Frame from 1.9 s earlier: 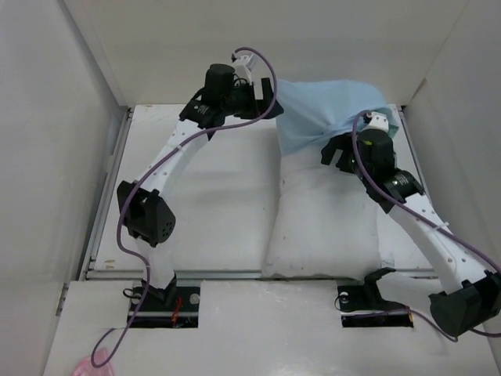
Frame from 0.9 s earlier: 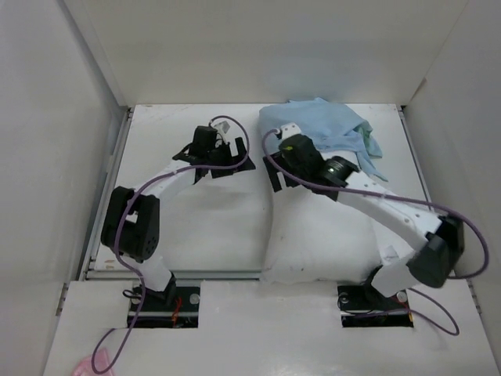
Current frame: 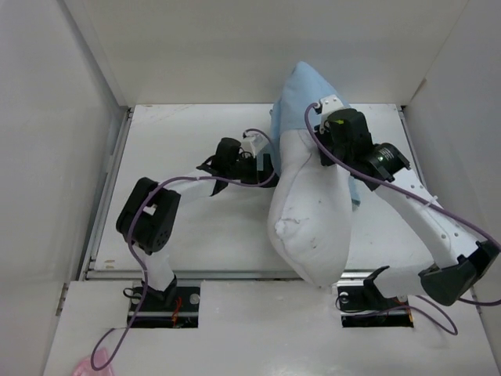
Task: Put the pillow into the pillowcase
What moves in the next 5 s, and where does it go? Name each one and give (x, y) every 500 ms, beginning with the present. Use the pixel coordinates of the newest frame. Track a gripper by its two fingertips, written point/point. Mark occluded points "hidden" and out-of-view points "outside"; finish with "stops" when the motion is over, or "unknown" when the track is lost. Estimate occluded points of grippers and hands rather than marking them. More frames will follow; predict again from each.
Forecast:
white pillow: (311, 184) (315, 188) (317, 190) (296, 171) (289, 158) (280, 157) (266, 163) (252, 170) (247, 161) (244, 149) (240, 167)
light blue pillowcase: (313, 121) (303, 130) (296, 138) (257, 133) (241, 136) (232, 137) (221, 141) (210, 145) (207, 136) (204, 126) (192, 143)
robot's left gripper: (263, 180)/(281, 182) (249, 163)/(271, 166) (267, 161)/(276, 164) (259, 164)/(260, 164) (278, 181)/(279, 181) (261, 178)/(262, 178) (231, 177)/(232, 177) (220, 179)/(221, 179) (228, 178)/(229, 178) (247, 181)/(248, 182) (235, 198)/(236, 198)
robot's right gripper: (321, 148)/(322, 147) (321, 154)/(322, 154) (316, 155)/(317, 155) (304, 142)/(305, 142) (293, 122)/(294, 122) (280, 113)/(282, 114) (232, 166)/(250, 146) (222, 175)/(233, 153) (232, 131)/(232, 131) (232, 103)/(241, 104) (235, 130)/(251, 113)

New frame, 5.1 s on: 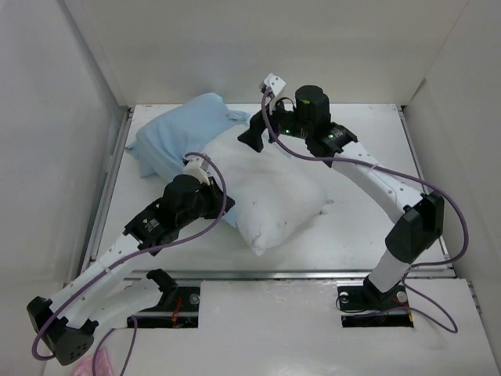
white pillow: (239, 174) (235, 174) (233, 170) (231, 165) (236, 185) (237, 188) stops
light blue pillowcase: (188, 149) (182, 149) (181, 148) (180, 147) (183, 172) (184, 176) (181, 177) (179, 172) (179, 165) (183, 168) (183, 164)
robot's left gripper: (233, 201)/(234, 200) (230, 206)/(231, 206) (256, 210)/(257, 210) (262, 213)/(271, 220) (207, 161)/(239, 155) (209, 135)/(238, 132) (209, 136)/(228, 137) (216, 129)/(218, 129) (215, 118)/(217, 118) (201, 108)/(209, 108) (209, 147)/(236, 154)
robot's right gripper: (238, 137)/(253, 118) (218, 182)/(224, 165) (248, 115)/(248, 115) (256, 132)/(256, 132) (247, 152)/(268, 143) (248, 163)/(265, 152) (246, 174)/(262, 159) (243, 174)/(259, 155) (221, 159)/(236, 139) (242, 156)/(242, 156) (242, 160)/(242, 160)

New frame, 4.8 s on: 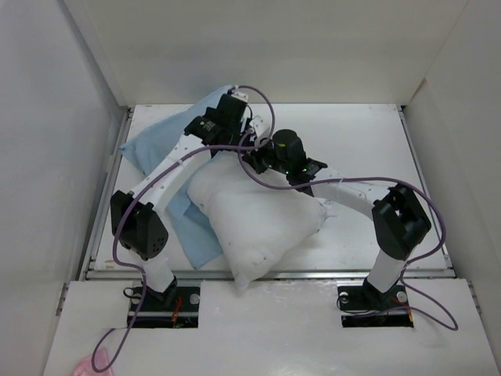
white pillow: (234, 190) (234, 190) (234, 190) (234, 190) (234, 190) (240, 184) (247, 180) (252, 179) (252, 179) (252, 179) (243, 171)
light blue pillowcase: (183, 164) (183, 164) (183, 164) (183, 164) (183, 164) (202, 150) (217, 145) (213, 153) (213, 153) (213, 153) (206, 147)
robot's left gripper: (214, 139)/(239, 146) (200, 142)/(223, 146) (208, 140)/(231, 146) (208, 147)/(230, 153) (216, 129)/(217, 129) (242, 145)/(244, 145) (266, 178)/(267, 178) (253, 152)/(255, 152) (241, 146)/(266, 153) (239, 146)/(249, 149) (234, 143)/(235, 143)
robot's right gripper: (242, 158)/(242, 158) (241, 160)/(241, 160) (243, 160)/(243, 160) (242, 161)/(242, 161) (244, 158)/(244, 158) (245, 143)/(245, 143) (262, 137)/(262, 137) (256, 147)/(277, 137) (277, 177)/(299, 165) (274, 189)/(294, 174) (249, 169)/(265, 161)

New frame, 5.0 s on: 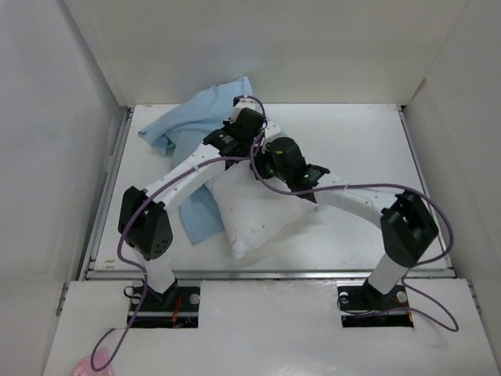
white pillow: (243, 171) (257, 169) (253, 165) (247, 164) (247, 164) (245, 161) (257, 149) (222, 143) (201, 157) (199, 168) (196, 172)
light blue pillowcase: (206, 147) (216, 154) (219, 145) (220, 137) (223, 137) (223, 137) (223, 132) (196, 130) (177, 152) (172, 165) (174, 163)
robot's left gripper: (234, 144)/(235, 144) (271, 152)/(272, 153) (308, 183)/(309, 184) (190, 170)/(218, 160) (193, 212)/(215, 200) (212, 198)/(213, 198) (253, 171)/(255, 171) (256, 181)/(257, 181) (231, 177)/(261, 178) (214, 151)/(246, 145) (208, 157)/(233, 155)
robot's right gripper: (251, 165)/(260, 161) (272, 141)/(272, 141) (272, 149)/(272, 149) (264, 130)/(291, 128) (228, 189)/(248, 171) (242, 177)/(242, 177) (258, 132)/(258, 132) (249, 116)/(250, 116) (240, 123)/(264, 114) (258, 146)/(275, 138) (250, 183)/(258, 172)

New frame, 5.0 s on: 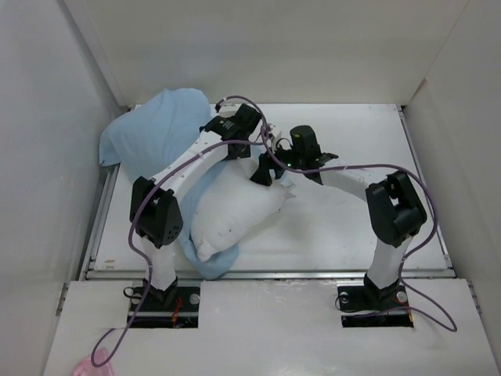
white pillow: (196, 172) (198, 168) (204, 161) (222, 155) (227, 155) (237, 164) (237, 164) (235, 146) (239, 129) (241, 134) (252, 139)
light blue pillowcase: (174, 163) (181, 154) (194, 146) (219, 148) (223, 149) (232, 158) (236, 162) (235, 151) (235, 145) (239, 144) (253, 146)
robot's left gripper: (208, 157)/(235, 155) (214, 142)/(216, 142) (222, 130)/(223, 130) (256, 154)/(257, 155) (266, 174)/(268, 175) (248, 182)/(278, 196) (246, 199)/(270, 220) (251, 182)/(252, 183) (253, 110)/(256, 110) (254, 113)/(256, 113) (251, 148)/(253, 148)
robot's right gripper: (250, 181)/(258, 170) (251, 191)/(261, 177) (231, 180)/(231, 180) (265, 134)/(265, 134) (262, 148)/(270, 150) (284, 154)/(304, 157) (322, 169)/(343, 174) (314, 180)/(334, 180) (286, 177)/(303, 176) (277, 164)/(277, 164) (330, 171)/(330, 171)

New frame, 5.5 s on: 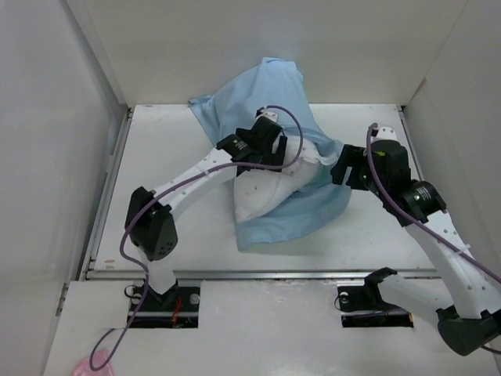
white pillow: (266, 141) (274, 149) (285, 155) (318, 167) (321, 190) (323, 200) (324, 202) (335, 207) (338, 208) (343, 207) (348, 205)
light blue pillowcase: (272, 149) (274, 151) (285, 155) (323, 168) (326, 196) (327, 208) (327, 206) (336, 211) (338, 212) (346, 213) (352, 213)
robot's left gripper: (246, 157)/(275, 163) (251, 188)/(277, 200) (254, 203)/(260, 204) (251, 143)/(253, 143) (206, 147)/(231, 141) (225, 155)/(241, 152) (254, 164)/(255, 164) (223, 162)/(244, 160) (190, 166)/(212, 154) (194, 171)/(216, 161) (251, 176)/(271, 179)
robot's right gripper: (332, 170)/(356, 173) (322, 154)/(349, 156) (292, 142)/(298, 141) (301, 186)/(306, 184) (285, 165)/(303, 156) (268, 157)/(273, 155) (256, 133)/(256, 133) (257, 155)/(274, 147) (226, 159)/(248, 142) (272, 171)/(272, 171) (294, 130)/(294, 130)

